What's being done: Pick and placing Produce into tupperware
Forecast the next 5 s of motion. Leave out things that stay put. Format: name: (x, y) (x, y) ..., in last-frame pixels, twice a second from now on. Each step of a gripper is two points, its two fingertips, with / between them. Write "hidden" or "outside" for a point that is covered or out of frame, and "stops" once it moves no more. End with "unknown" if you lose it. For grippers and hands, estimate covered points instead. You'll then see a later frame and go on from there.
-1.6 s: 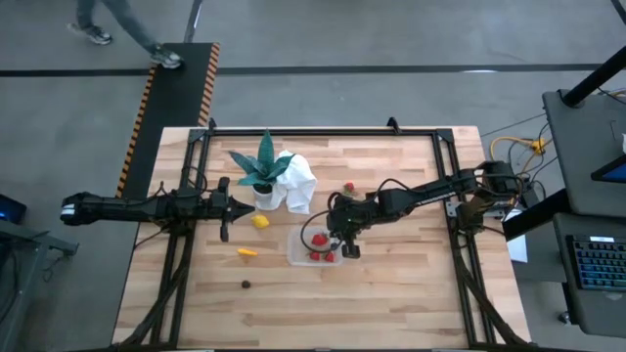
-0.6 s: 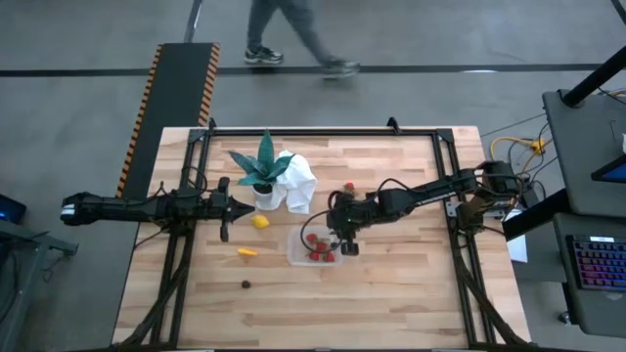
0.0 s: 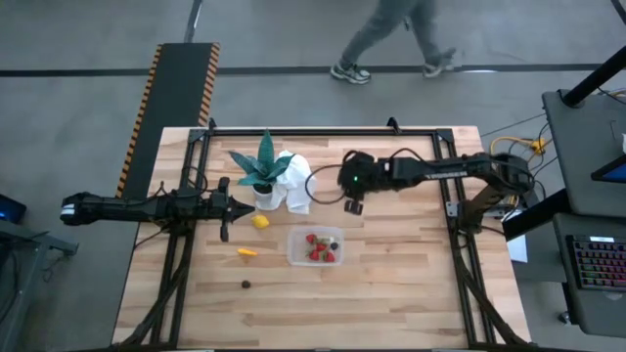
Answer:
robot's right gripper: (343, 189)/(344, 183) (346, 188)/(348, 178) (348, 191)/(350, 181) (349, 193)/(351, 183) (347, 194)/(349, 185) (349, 194)/(350, 187) (347, 191)/(348, 187) (348, 195)/(349, 192) (348, 179)/(348, 175) (358, 168)/(363, 157) (359, 166)/(364, 156)

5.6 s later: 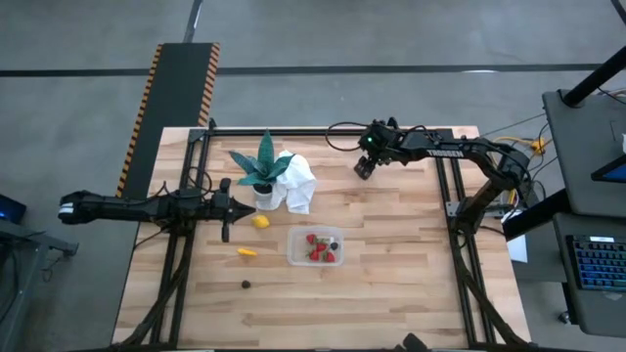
robot's right gripper: (361, 161)/(368, 153) (362, 162)/(371, 155) (360, 167)/(369, 161) (359, 169)/(368, 163) (361, 169)/(368, 164) (363, 168)/(365, 166) (364, 168)/(364, 168) (359, 167)/(359, 167) (336, 192)/(336, 192) (321, 226)/(321, 226) (319, 237)/(319, 237)

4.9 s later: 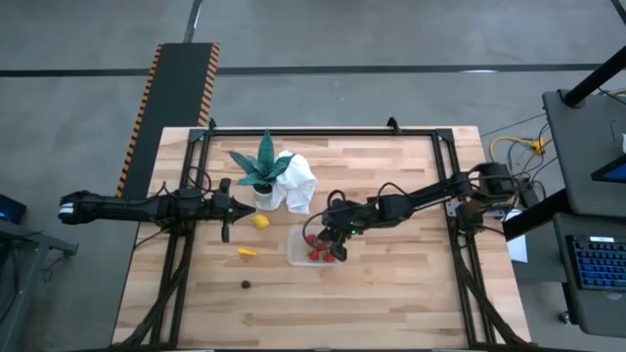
robot's left gripper: (255, 210)/(255, 210) (255, 210)/(255, 210) (255, 210)/(255, 210) (253, 213)/(253, 213) (254, 213)/(254, 213) (254, 212)/(254, 212) (254, 212)/(254, 212) (254, 212)/(254, 212) (253, 209)/(253, 211) (245, 193)/(244, 203) (244, 189)/(245, 200)
robot's right gripper: (318, 236)/(318, 236) (319, 238)/(319, 236) (317, 232)/(317, 228) (311, 207)/(312, 198) (353, 194)/(353, 192) (386, 217)/(386, 217) (396, 207)/(396, 207) stops

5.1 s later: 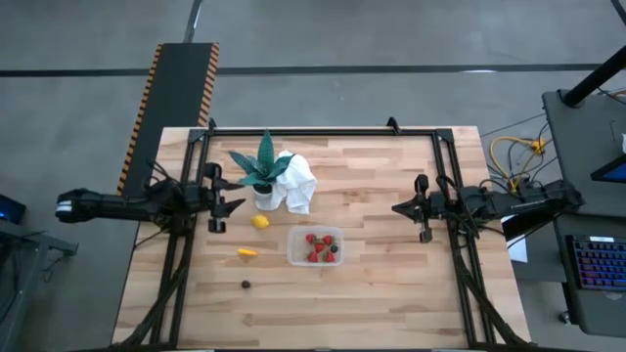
robot's left gripper: (245, 187)/(246, 199) (260, 188)/(261, 199) (252, 197)/(251, 208) (250, 222)/(249, 229) (240, 247)/(240, 253) (243, 252)/(243, 258) (240, 249)/(240, 255) (244, 246)/(244, 255) (247, 248)/(247, 257) stops

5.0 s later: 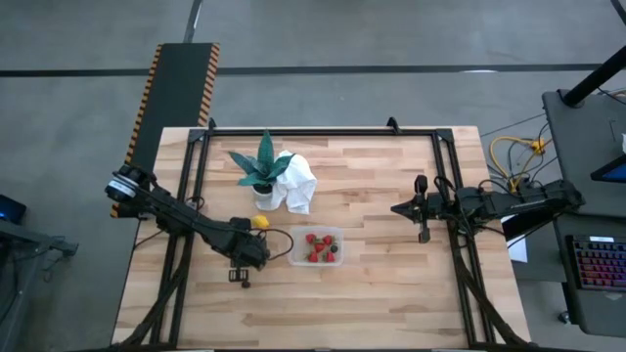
robot's left gripper: (249, 251)/(249, 258) (250, 254)/(250, 254) (256, 247)/(256, 247) (290, 240)/(290, 240) (305, 240)/(305, 241) (310, 243)/(310, 243) stops

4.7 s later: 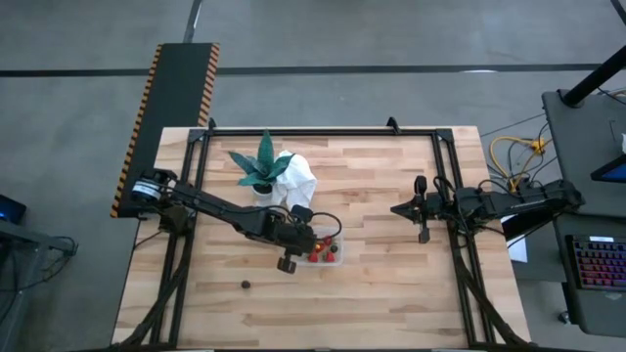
robot's left gripper: (312, 241)/(311, 243) (311, 241)/(310, 243) (311, 241)/(311, 243) (313, 237)/(310, 247) (293, 228)/(291, 239) (267, 240)/(266, 251) (254, 256)/(254, 267) (249, 268)/(250, 279) (247, 277)/(247, 289) stops

